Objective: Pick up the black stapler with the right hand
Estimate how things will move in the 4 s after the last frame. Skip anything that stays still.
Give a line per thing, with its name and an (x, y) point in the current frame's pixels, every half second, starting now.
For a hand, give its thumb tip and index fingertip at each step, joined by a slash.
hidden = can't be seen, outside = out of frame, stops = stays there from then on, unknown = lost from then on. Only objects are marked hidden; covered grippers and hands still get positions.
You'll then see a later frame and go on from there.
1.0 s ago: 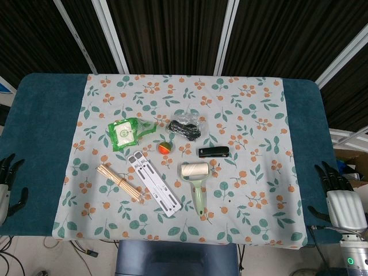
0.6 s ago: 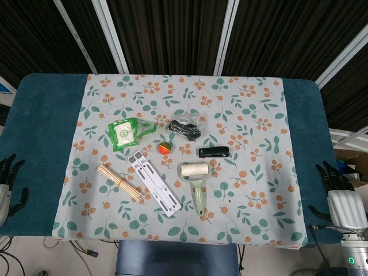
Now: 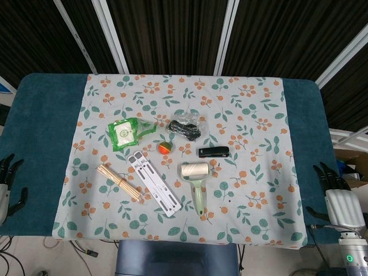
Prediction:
black stapler: (213, 152) (213, 152) (213, 152) (213, 152) (213, 152) (213, 152) (214, 152) (216, 151) (221, 146)
left robot hand: (25, 188)/(23, 160) (32, 189)/(32, 161) (29, 187)/(29, 159) (27, 189)/(25, 161) (25, 189)/(23, 162) (24, 189)/(21, 161) (23, 189)/(19, 161) (21, 189)/(18, 161) (20, 189)/(17, 162)
right robot hand: (307, 208)/(314, 166) (302, 200)/(304, 158) (274, 174)/(270, 135) (243, 167)/(237, 133) (220, 163)/(213, 136) (212, 160)/(205, 141) (211, 158)/(206, 145) (213, 156)/(209, 147) (217, 151)/(213, 142)

